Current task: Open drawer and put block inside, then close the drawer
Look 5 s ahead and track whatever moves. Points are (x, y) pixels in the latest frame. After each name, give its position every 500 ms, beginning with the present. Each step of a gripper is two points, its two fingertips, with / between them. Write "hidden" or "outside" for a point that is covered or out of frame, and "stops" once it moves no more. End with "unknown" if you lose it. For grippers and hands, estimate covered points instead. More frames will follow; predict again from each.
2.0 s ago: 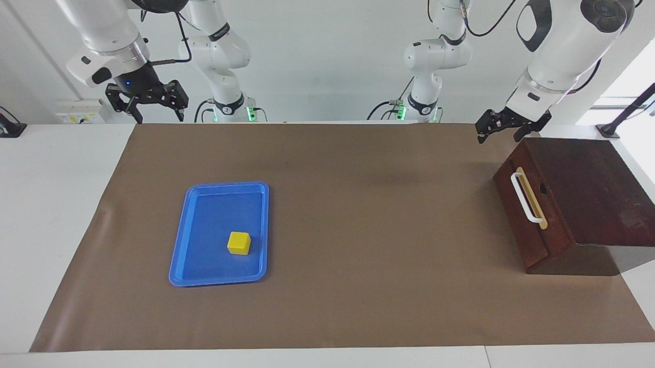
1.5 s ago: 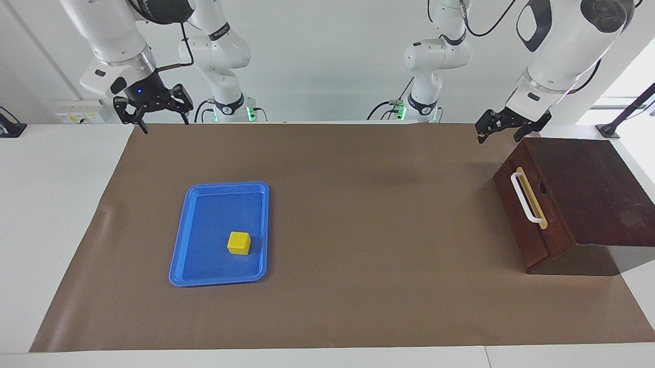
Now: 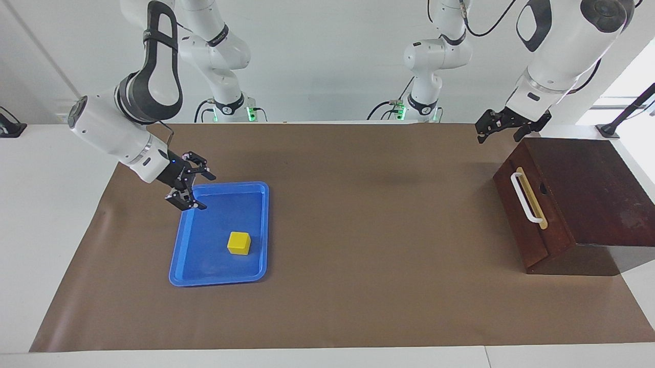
yellow block: (238, 243) (238, 243) (238, 243) (238, 243) (238, 243) (239, 243) (239, 242) (239, 242) (241, 239) (252, 226) (264, 214)
wooden drawer with white handle: (540, 201) (540, 201) (540, 201) (540, 201) (540, 201) (540, 201) (540, 201) (540, 201) (540, 201) (524, 200) (509, 199)
robot's left gripper: (482, 140)/(516, 139) (482, 140)/(516, 139) (482, 140)/(516, 139) (482, 140)/(516, 139) (483, 141)/(516, 140) (490, 168)/(525, 164) (486, 188)/(519, 183) (498, 201)/(531, 195) (494, 206)/(525, 200) (463, 211)/(493, 202) (441, 208)/(469, 199)
robot's right gripper: (205, 208)/(214, 181) (214, 223)/(219, 196) (221, 239)/(223, 213) (225, 242)/(227, 217) (227, 245)/(231, 219) (231, 248)/(234, 222) (231, 251)/(235, 225) (233, 252)/(238, 226) (237, 249)/(240, 232) (239, 247)/(242, 231) (258, 225)/(260, 208)

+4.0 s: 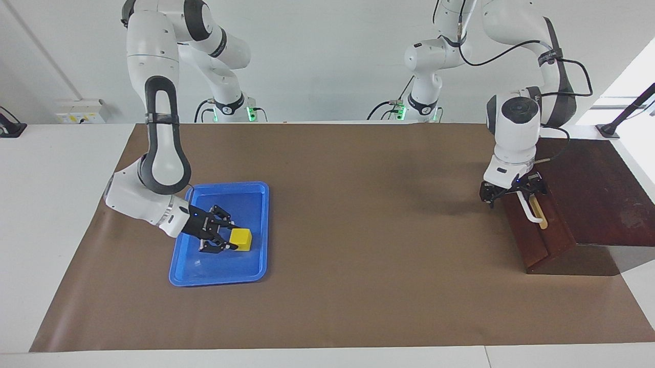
yellow block: (241, 239) (252, 227) (263, 215) (304, 184) (347, 173) (360, 171) (365, 171) (365, 171) (367, 172) (409, 173) (469, 176)
wooden drawer with white handle: (540, 201) (525, 200) (510, 199) stops
robot's left gripper: (494, 206)/(526, 200) (465, 211)/(495, 202) (441, 208)/(469, 200) (444, 191)/(472, 179) (429, 181)/(438, 157) (388, 187)/(385, 161) (373, 190)/(370, 164) (373, 187)/(371, 172) (373, 187)/(371, 172) (391, 190)/(389, 175) (489, 191)/(484, 174)
robot's right gripper: (236, 249)/(240, 232) (239, 247)/(241, 232) (256, 226)/(259, 210) (303, 191)/(304, 173) (341, 183)/(342, 166) (363, 177)/(363, 162) (363, 178)/(363, 163) (363, 179)/(363, 164) (363, 180)/(363, 162) (356, 184)/(357, 157) (301, 203)/(309, 173)

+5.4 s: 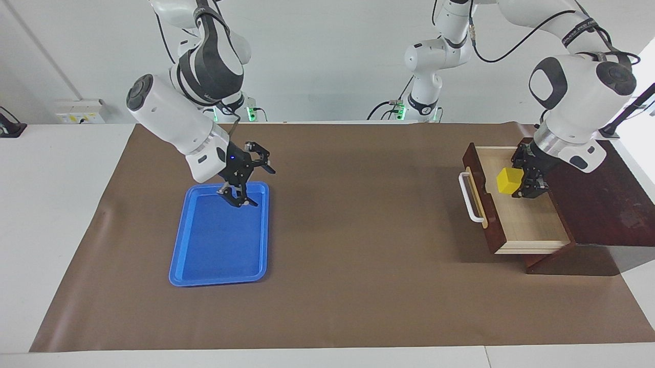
yellow block: (510, 181) (501, 186) (501, 185) (505, 185) (509, 186) (528, 186) hidden hidden hidden hidden hidden
wooden drawer with white handle: (508, 199) (508, 199) (508, 199) (508, 199) (511, 198) (530, 200) (540, 201) stops
robot's left gripper: (517, 196)/(512, 180) (507, 200)/(503, 185) (510, 197)/(505, 178) (485, 200)/(481, 175) (484, 207)/(480, 182) (526, 205)/(521, 180) (542, 197)/(541, 172) (491, 142)/(518, 129) (483, 137)/(514, 131) (486, 141)/(518, 137) (482, 143)/(516, 141)
robot's right gripper: (256, 204)/(272, 175) (206, 176)/(234, 152) (160, 138)/(195, 123) (147, 99)/(185, 94) (137, 106)/(176, 103) (130, 106)/(169, 104) stops

